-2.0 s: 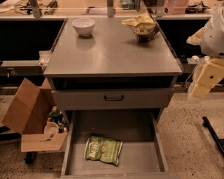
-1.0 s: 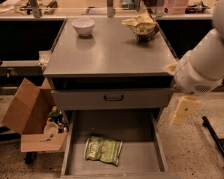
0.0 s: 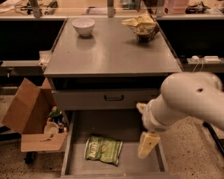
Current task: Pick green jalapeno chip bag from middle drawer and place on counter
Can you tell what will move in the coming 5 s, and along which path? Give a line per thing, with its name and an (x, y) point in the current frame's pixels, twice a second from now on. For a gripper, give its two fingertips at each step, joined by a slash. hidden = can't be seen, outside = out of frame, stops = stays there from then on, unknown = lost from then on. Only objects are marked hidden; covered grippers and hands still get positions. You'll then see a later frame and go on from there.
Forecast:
green jalapeno chip bag: (103, 150) (103, 150) (103, 150) (103, 150) (103, 150) (103, 150) (103, 150) (103, 149) (103, 145) (104, 141) (106, 137)
robot gripper: (141, 156)/(137, 105) (124, 164)/(123, 119) (111, 169)/(112, 130) (110, 172)/(112, 134) (112, 165)/(112, 132) (112, 161)/(113, 129) (110, 158)/(112, 131) (107, 154)/(108, 137) (106, 149)/(107, 139) (107, 144)/(108, 139) (110, 140)/(110, 135)

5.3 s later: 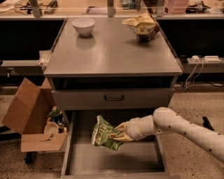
green jalapeno chip bag: (107, 135) (102, 123) (98, 110) (97, 106) (100, 87) (105, 63) (114, 47) (122, 42) (128, 40) (127, 46) (120, 62)
robot gripper: (111, 138)/(112, 132) (108, 126)/(109, 119) (104, 114)/(105, 106) (105, 110)/(106, 101) (107, 92)/(109, 83) (112, 69)/(114, 61) (120, 55)/(124, 46) (127, 50)/(131, 42) (132, 47)/(135, 41) (133, 52)/(140, 40) (131, 63)/(151, 31)

